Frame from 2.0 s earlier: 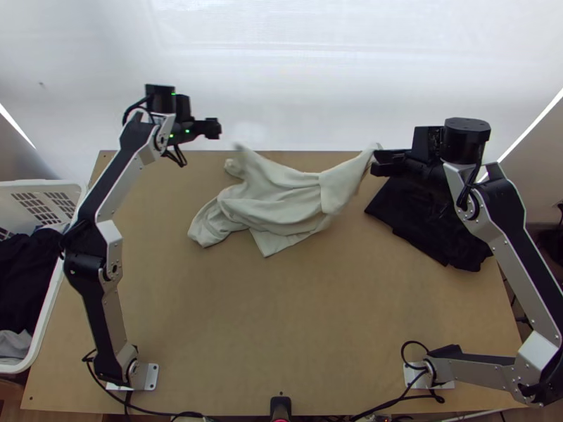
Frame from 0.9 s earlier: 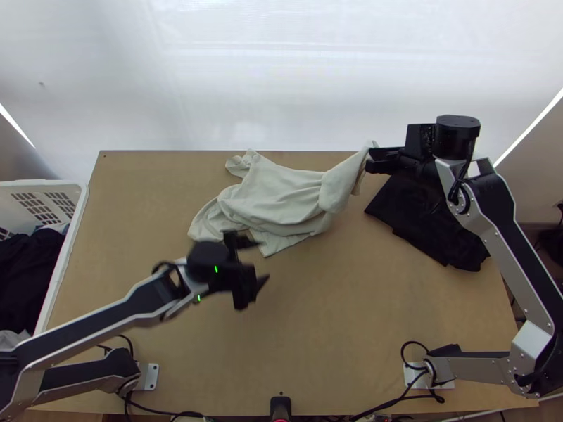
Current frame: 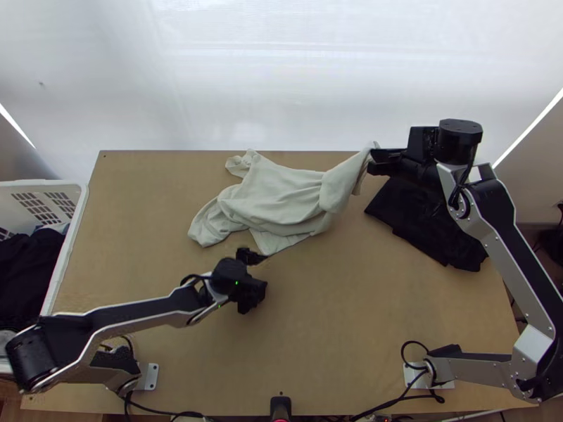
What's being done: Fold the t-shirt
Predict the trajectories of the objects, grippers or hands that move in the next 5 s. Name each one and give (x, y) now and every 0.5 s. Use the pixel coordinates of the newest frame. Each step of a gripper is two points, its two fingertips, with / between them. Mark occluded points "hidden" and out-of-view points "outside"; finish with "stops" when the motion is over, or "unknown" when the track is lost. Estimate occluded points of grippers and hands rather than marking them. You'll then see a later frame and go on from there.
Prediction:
pale beige t-shirt: (276, 200) (276, 200) (276, 200) (278, 196) (269, 180) (262, 166) (285, 193) (285, 225) (268, 259) (277, 147) (281, 183)
robot's left gripper: (268, 258)/(266, 286) (265, 236)/(265, 263) (266, 248)/(266, 251) (259, 204)/(259, 204) (194, 155)/(194, 155) (124, 103)/(124, 103) (13, 84)/(13, 84) outside (96, 169)/(96, 169) (82, 98)/(82, 98) outside
robot's right gripper: (370, 150)/(370, 150) (368, 150)/(368, 150) (367, 150)/(367, 150) (370, 153)/(370, 153) (388, 152)/(388, 152) (411, 106)/(411, 106) (498, 134)/(498, 134) (549, 218)/(549, 218) (415, 170)/(415, 170) (432, 88)/(432, 88) (544, 157)/(544, 157)

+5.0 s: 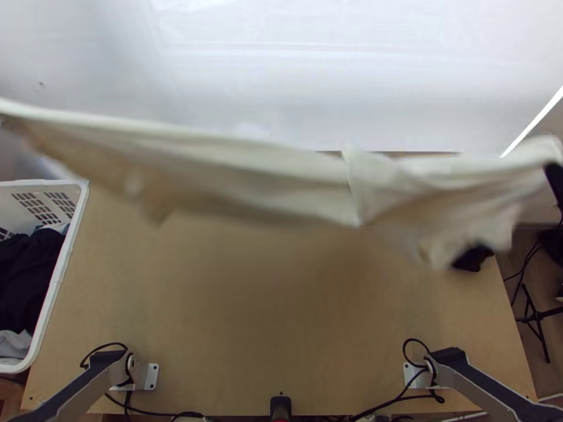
pale beige t-shirt: (281, 183) (272, 270) (276, 304) (281, 287) (279, 264) (278, 256) stops
robot's left gripper: outside (3, 155)/(3, 155) (139, 237)/(139, 237) (169, 203)/(169, 203) (173, 184)/(173, 184) (169, 181)/(169, 181) (154, 176)/(175, 172) (156, 202)/(181, 204) (160, 201)/(186, 206) (158, 198)/(185, 203) (159, 193)/(185, 199)
robot's right gripper: (544, 157)/(544, 157) (513, 184)/(513, 184) (390, 211)/(390, 211) (363, 180)/(364, 180) (358, 166)/(358, 166) (358, 164)/(358, 164) (363, 183)/(390, 187) (373, 283)/(397, 287) (367, 313)/(387, 316) (362, 318)/(381, 322) (365, 320)/(372, 321)

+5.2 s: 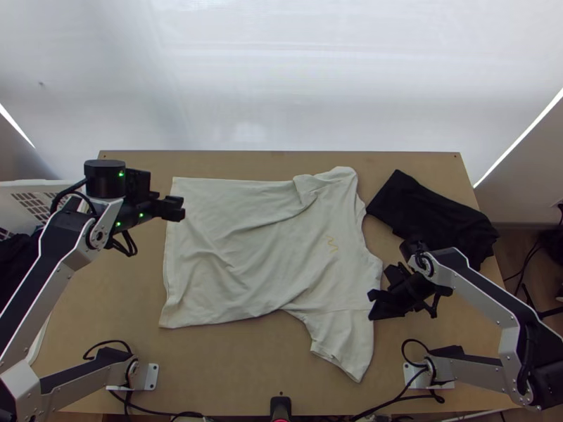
pale beige t-shirt: (277, 254) (277, 254) (277, 254) (277, 254) (281, 242) (273, 171) (264, 129) (267, 243) (262, 301) (266, 261) (267, 180)
robot's left gripper: (159, 195)/(184, 201) (157, 279)/(177, 295) (151, 316)/(163, 342) (165, 322)/(170, 332) (182, 270)/(182, 270) (125, 147)/(125, 147) outside outside (113, 235)/(113, 235) (137, 186)/(137, 186) (111, 121)/(111, 121)
robot's right gripper: (368, 319)/(369, 319) (369, 318)/(369, 318) (369, 317)/(369, 317) (369, 316)/(369, 316) (374, 277)/(374, 277) (416, 147)/(417, 147) (505, 90)/(505, 90) (560, 193)/(560, 193) (397, 218)/(397, 218) (358, 187)/(358, 187) (384, 108)/(385, 108)

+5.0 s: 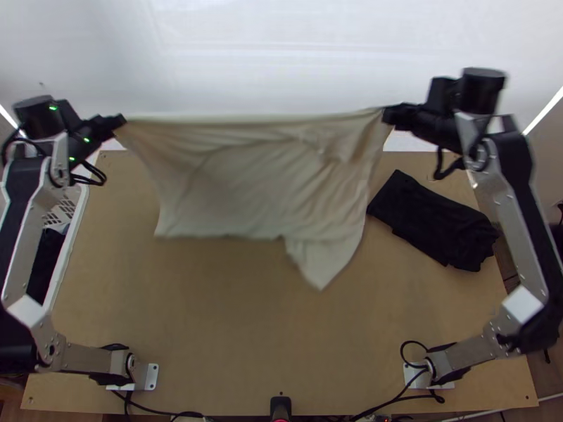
pale beige t-shirt: (267, 180) (270, 202) (273, 233) (273, 285) (268, 270) (263, 164) (261, 105) (257, 198) (257, 251) (266, 253) (272, 256)
robot's left gripper: (111, 121)/(111, 121) (32, 90)/(32, 90) (21, 154)/(21, 154) (100, 204)/(100, 204) (147, 198)/(147, 198) (100, 95)/(100, 95) outside outside (137, 219)/(137, 219) (163, 202)/(163, 202) (167, 178)/(167, 178)
robot's right gripper: (384, 108)/(385, 108) (467, 99)/(468, 99) (510, 188)/(510, 188) (415, 209)/(415, 209) (369, 201)/(369, 201) (401, 90)/(401, 90) (530, 54)/(530, 54) outside (400, 203)/(400, 203) (375, 190)/(375, 190) (362, 168)/(362, 168)

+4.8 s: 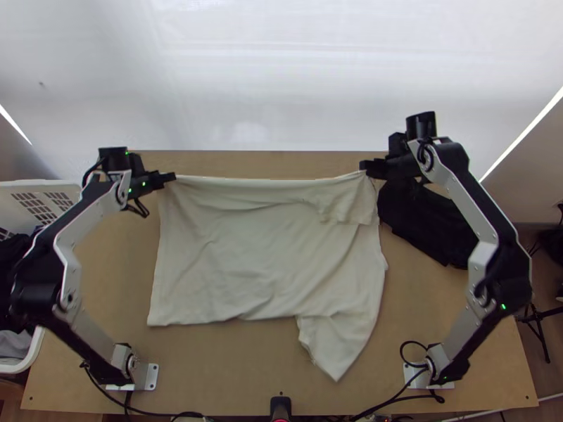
pale beige t-shirt: (272, 254) (271, 259) (271, 265) stops
robot's left gripper: (163, 180)/(163, 180) (170, 183)/(170, 183) (170, 206)/(170, 206) (173, 226)/(173, 226) (164, 242)/(182, 247) (163, 252)/(183, 260) (166, 249)/(186, 258) (167, 246)/(187, 255) (161, 249)/(183, 259) (137, 288)/(154, 308) (141, 304)/(154, 327)
robot's right gripper: (366, 173)/(366, 173) (360, 175)/(360, 175) (367, 206)/(367, 206) (370, 224)/(372, 224) (361, 247)/(389, 252) (368, 293)/(397, 300) (361, 328)/(388, 334) (355, 332)/(372, 333) (359, 325)/(362, 325) (361, 321)/(361, 321) (361, 320)/(361, 320)

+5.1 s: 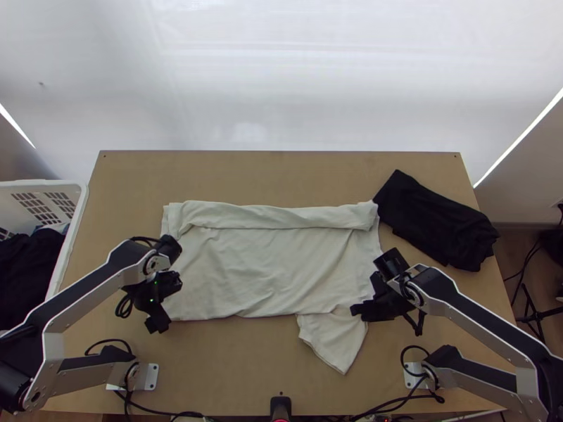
pale beige t-shirt: (271, 268) (272, 266) (274, 264) (275, 254) (273, 242) (272, 233) stops
robot's left gripper: (142, 308)/(155, 331) (155, 321)/(155, 321) (154, 299)/(154, 299) (159, 269)/(159, 269) (162, 238)/(162, 238) (165, 217)/(165, 217) (171, 209)/(171, 209) (166, 221)/(166, 221) (163, 216)/(189, 218) (146, 209)/(171, 203) (147, 226)/(167, 218)
robot's right gripper: (361, 319)/(361, 319) (362, 318)/(362, 318) (367, 304)/(367, 304) (367, 277)/(367, 277) (366, 245)/(367, 245) (369, 216)/(369, 216) (364, 200)/(364, 200) (368, 211)/(368, 211) (355, 194)/(380, 196) (293, 192)/(319, 193) (265, 205)/(290, 207)

